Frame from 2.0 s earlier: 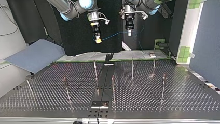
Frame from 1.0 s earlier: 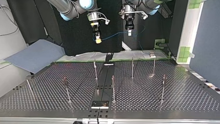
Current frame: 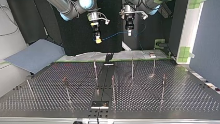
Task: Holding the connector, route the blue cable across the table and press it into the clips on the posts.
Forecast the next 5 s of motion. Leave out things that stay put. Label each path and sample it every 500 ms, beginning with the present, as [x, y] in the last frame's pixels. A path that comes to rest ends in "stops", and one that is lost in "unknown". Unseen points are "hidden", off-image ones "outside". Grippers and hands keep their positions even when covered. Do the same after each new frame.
blue cable with connector: [132, 33] [132, 33] [132, 32] [132, 31] [132, 31] [131, 33] [132, 36] [133, 40] [136, 43] [138, 49] [143, 55]
robot's left gripper: [130, 35] [130, 35] [129, 33] [129, 33] [129, 33] [127, 36] [131, 41] [137, 45] [146, 49] [154, 54] [169, 63]
robot's right gripper: [99, 41] [99, 41] [102, 37] [102, 34] [102, 34] [100, 35] [101, 41] [106, 48] [112, 52] [117, 55] [120, 61]

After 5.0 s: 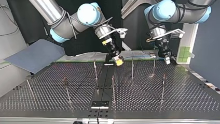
blue cable with connector: [143, 55] [149, 60] [153, 65] [155, 70] [156, 75] [156, 78] [156, 79] [156, 78] [155, 76] stops
robot's left gripper: [169, 63] [172, 70] [176, 73] [178, 77] [179, 83] [175, 89] [177, 88] [180, 81] [173, 72] [170, 71] [161, 72]
robot's right gripper: [120, 61] [126, 67] [133, 71] [134, 76] [134, 79] [130, 84] [129, 86] [128, 83] [128, 80] stops

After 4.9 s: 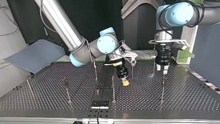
blue cable with connector: [155, 76] [155, 76] [155, 77] [156, 77] [157, 73] [158, 66] [158, 58] [158, 53] [157, 53] [157, 54] [156, 56]
robot's left gripper: [163, 72] [157, 77] [153, 82] [156, 81] [155, 76] [150, 66] [146, 58] [143, 58] [140, 60] [140, 63] [141, 68]
robot's right gripper: [126, 81] [126, 81] [126, 81] [126, 81] [125, 79] [123, 69] [121, 63] [119, 58] [118, 59] [117, 60] [113, 64]

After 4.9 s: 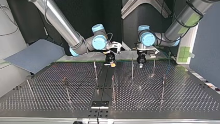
blue cable with connector: [156, 56] [156, 57] [155, 57] [154, 58] [152, 60] [150, 64] [150, 66] [150, 66] [149, 66] stops
robot's left gripper: [141, 67] [142, 71] [143, 67] [142, 61] [136, 55] [125, 56] [122, 60] [121, 66] [120, 68] stops
robot's right gripper: [114, 63] [112, 66] [111, 66] [110, 63] [108, 64] stops

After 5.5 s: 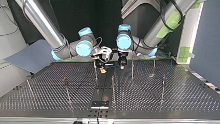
blue cable with connector: [147, 67] [144, 68] [143, 68] [143, 68] [143, 67] [143, 67] [143, 67] [142, 66] [142, 65] stops
robot's left gripper: [122, 69] [122, 69] [120, 68] [122, 71] [123, 78] [124, 84] [125, 89] [129, 93] [127, 88] [124, 80] [122, 68]
robot's right gripper: [104, 69] [102, 71] [99, 75] [97, 75] [96, 77] [94, 80] [91, 82] [86, 87] [84, 87] [81, 87] [80, 86]

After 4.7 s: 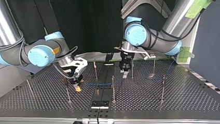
robot's left gripper: [124, 75] [120, 67] [106, 66] [99, 68] [98, 79] [97, 86] [98, 88] [99, 88] [101, 85] [102, 82] [105, 76]
robot's right gripper: [81, 86] [79, 85] [77, 86] [77, 85] [76, 85] [76, 85] [76, 85] [76, 85] [77, 84] [80, 79] [82, 75]

